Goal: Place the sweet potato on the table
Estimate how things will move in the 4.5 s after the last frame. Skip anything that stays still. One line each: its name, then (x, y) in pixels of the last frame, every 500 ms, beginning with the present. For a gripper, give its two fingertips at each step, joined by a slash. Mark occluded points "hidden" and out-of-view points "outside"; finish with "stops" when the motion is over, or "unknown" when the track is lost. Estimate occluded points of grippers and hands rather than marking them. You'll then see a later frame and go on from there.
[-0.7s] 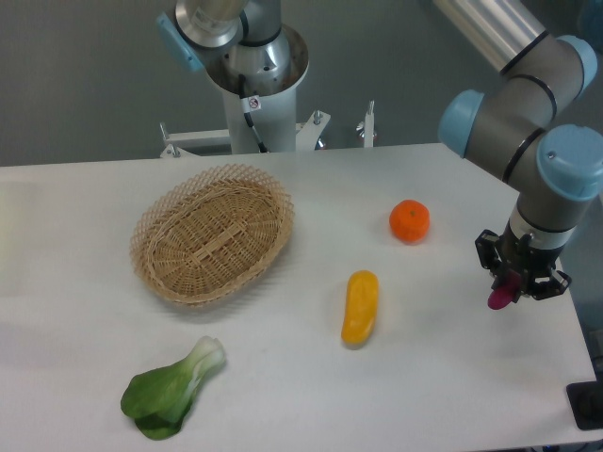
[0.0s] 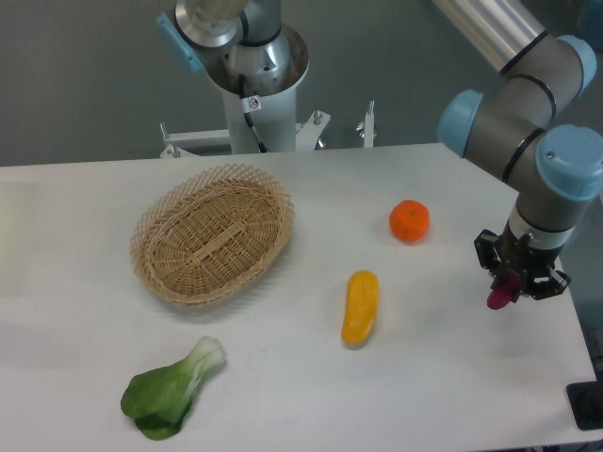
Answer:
purple sweet potato: (510, 285) (466, 304) (423, 323) (372, 344) (304, 368) (276, 364) (270, 363) stops
gripper: (515, 295)/(501, 287) (502, 296)/(489, 288) (468, 316)/(454, 308) (380, 351)/(367, 343) (312, 381)/(299, 372) (276, 377)/(262, 364) (278, 372)/(253, 350) (301, 387)/(260, 353) (383, 369)/(337, 337) (452, 337)/(407, 300)

